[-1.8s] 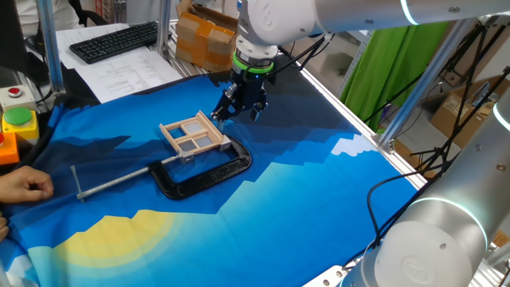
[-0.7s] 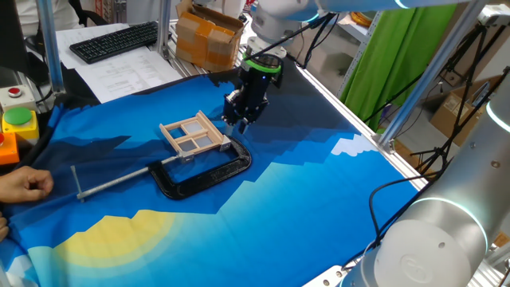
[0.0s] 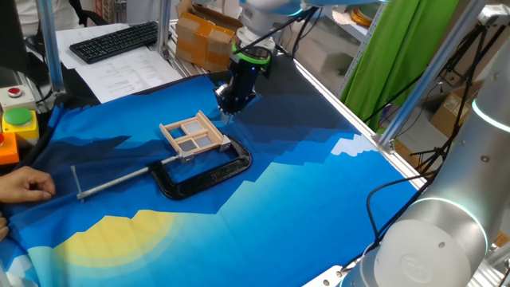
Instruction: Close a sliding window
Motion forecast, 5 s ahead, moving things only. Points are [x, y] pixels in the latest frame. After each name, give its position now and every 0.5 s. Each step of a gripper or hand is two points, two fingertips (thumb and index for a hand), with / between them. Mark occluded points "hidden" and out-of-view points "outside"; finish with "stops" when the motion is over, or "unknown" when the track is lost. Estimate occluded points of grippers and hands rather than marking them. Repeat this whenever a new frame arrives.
hand on the left: [51, 197]/[54, 193] [52, 197]/[55, 194] [52, 197]/[55, 194] [52, 197]/[55, 194] [52, 197]/[55, 194] [52, 197]/[55, 194] [52, 197]/[55, 194] [53, 198]/[56, 194] [53, 199]/[57, 195] [69, 199]/[72, 191] [88, 191]/[90, 185]
gripper: [223, 121]/[223, 121] [218, 117]/[218, 117] [215, 118]/[215, 118] [213, 123]/[213, 123] [212, 122]/[212, 122] [212, 122]/[212, 122] [212, 122]/[212, 122] [200, 116]/[200, 116] [196, 120]/[196, 120] [192, 124]/[192, 124] [189, 127]/[189, 127]

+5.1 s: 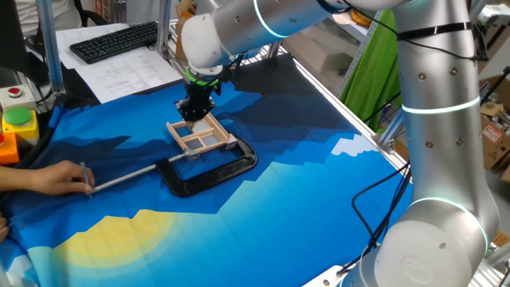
black C-clamp: [195, 169] [200, 167] [202, 166] [204, 165] [207, 164] stops
wooden window frame: [200, 134] [206, 133] [208, 132] [209, 132] [212, 131] stops
sliding window pane: [200, 126] [206, 125] [208, 124] [209, 124] [212, 124] [215, 124] [215, 124] [213, 124] stops
hand on the left: [92, 190]/[93, 183] [98, 185]/[98, 179] [98, 186]/[97, 179] [100, 187]/[98, 180] [102, 185]/[99, 178] stops
gripper: [189, 127]/[189, 127] [189, 123]/[189, 123] [198, 120]/[198, 120] [203, 120]/[203, 120] [202, 122]/[202, 122] [210, 122]/[210, 122] [209, 123]/[209, 123] [206, 123]/[206, 123] [200, 125]/[200, 125] [199, 124]/[199, 124] [203, 126]/[203, 126]

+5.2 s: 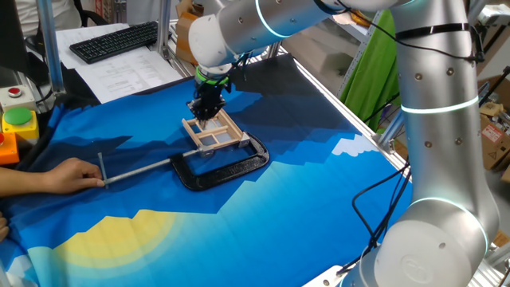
sliding window pane: [210, 125] [208, 125] [206, 126] [206, 126] [205, 126] [202, 127] stops
gripper: [201, 126]/[201, 126] [197, 128]/[197, 128] [197, 127]/[197, 127] [200, 128]/[200, 128] [196, 128]/[196, 128] [195, 127]/[195, 127] [200, 126]/[200, 126] [210, 123]/[210, 123] [211, 122]/[211, 122] [210, 125]/[210, 125] [207, 125]/[207, 125]

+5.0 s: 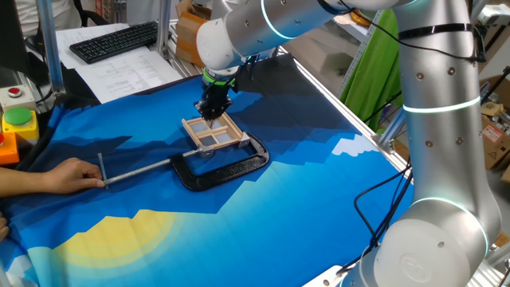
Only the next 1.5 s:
gripper: [207, 125]/[207, 125] [208, 121]/[208, 121] [217, 110]/[217, 110] [225, 110]/[225, 110]

